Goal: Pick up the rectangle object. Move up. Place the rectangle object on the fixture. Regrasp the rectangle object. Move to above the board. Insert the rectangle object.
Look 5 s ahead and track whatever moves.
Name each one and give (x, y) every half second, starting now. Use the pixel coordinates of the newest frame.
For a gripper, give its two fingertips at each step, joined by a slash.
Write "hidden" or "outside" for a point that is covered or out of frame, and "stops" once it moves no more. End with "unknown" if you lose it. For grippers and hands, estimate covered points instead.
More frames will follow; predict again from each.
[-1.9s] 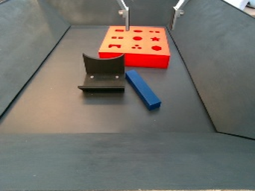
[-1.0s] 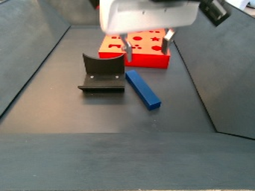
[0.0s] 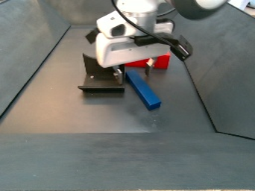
blue rectangular block: (143, 90) (143, 90) (145, 89) (144, 88) (143, 87) (144, 77) (145, 65) (148, 43) (141, 37) (124, 34) (106, 32)
gripper: (121, 82)/(145, 75) (124, 82)/(147, 76) (131, 80)/(141, 78) (129, 79)/(140, 77) (128, 78)/(139, 75) (127, 68)/(138, 66) (127, 56)/(139, 54) (128, 36)/(141, 34) (125, 25)/(140, 24) (110, 29)/(127, 29) (98, 25)/(115, 26)

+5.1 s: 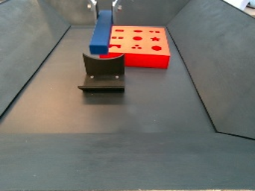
blue rectangular block: (102, 31) (103, 27) (104, 30) (106, 32) (107, 41) (107, 61) stops
gripper: (97, 21)/(113, 22) (97, 14)/(112, 15) (97, 12)/(112, 12) (98, 10)/(112, 10) (99, 23)/(112, 22) (99, 43)/(112, 43) (90, 41)/(119, 40) (87, 19)/(118, 18) outside outside outside

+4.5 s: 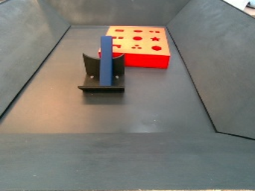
blue rectangular block: (106, 61) (106, 61) (106, 61) (106, 61) (106, 61) (106, 61) (106, 61) (106, 61) (106, 61) (104, 47) (102, 27)
gripper: outside outside outside outside outside outside (87, 16)/(119, 12) (89, 39)/(119, 36) (91, 54)/(118, 52) (98, 44)/(110, 43) (97, 20)/(111, 20)

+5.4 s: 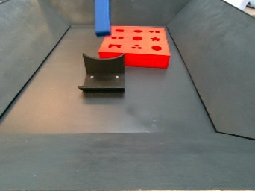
blue rectangular block: (102, 7) hidden hidden hidden hidden hidden (139, 0) (139, 0) (139, 0) (140, 0) (135, 0)

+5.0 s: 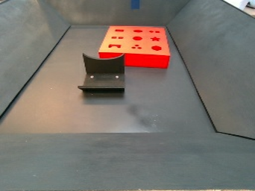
blue rectangular block: (135, 0) (127, 0) (121, 1) (117, 5) (116, 11) (117, 12) (118, 13) (118, 14) (118, 15) (119, 18) (120, 20)
gripper: outside outside outside outside outside (111, 0)/outside (112, 1)/outside (112, 2)/(122, 1) (112, 4)/(122, 4) (115, 11)/(124, 12) (115, 14)/(124, 15)

